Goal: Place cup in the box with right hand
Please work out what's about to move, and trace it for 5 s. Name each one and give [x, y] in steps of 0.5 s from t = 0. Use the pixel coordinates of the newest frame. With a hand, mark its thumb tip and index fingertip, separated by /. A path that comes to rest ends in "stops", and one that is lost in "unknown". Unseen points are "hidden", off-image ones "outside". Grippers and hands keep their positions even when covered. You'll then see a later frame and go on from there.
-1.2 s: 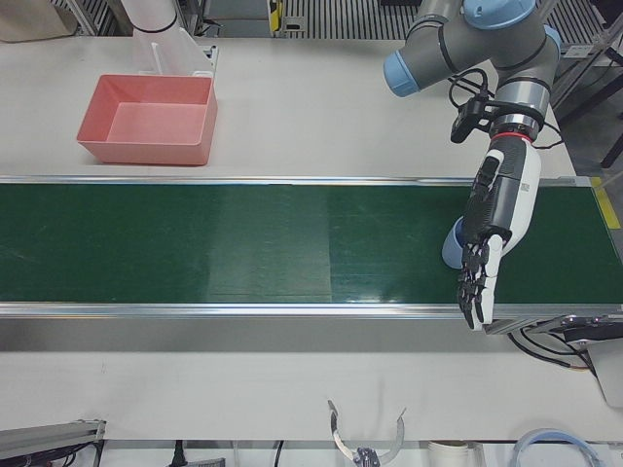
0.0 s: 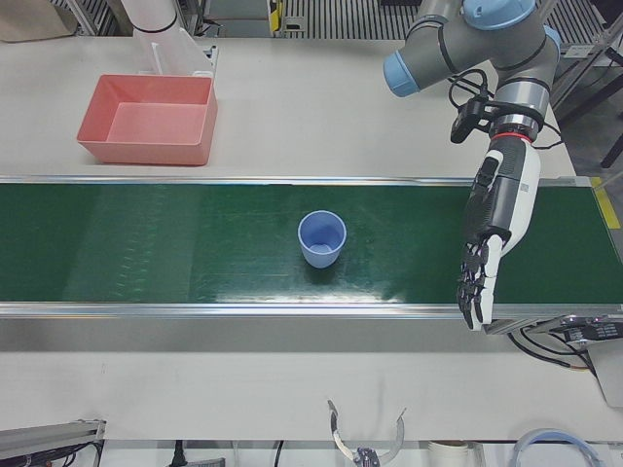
blue plastic cup: [322, 238] [263, 238] [204, 238] [145, 238] [88, 238] [34, 237] hidden hidden hidden hidden hidden

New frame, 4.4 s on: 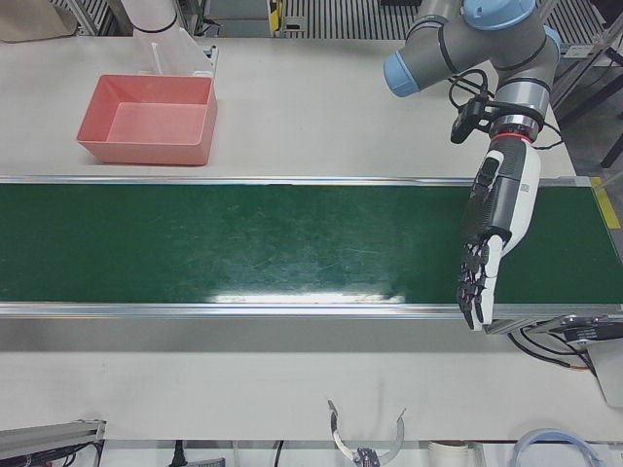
blue plastic cup: hidden hidden hidden hidden hidden [46, 80] [103, 90] [115, 107] [117, 125] [118, 138] [118, 139]
left robot hand: outside outside outside outside outside [64, 64]/[64, 93] [115, 71]/[120, 103] outside outside outside outside

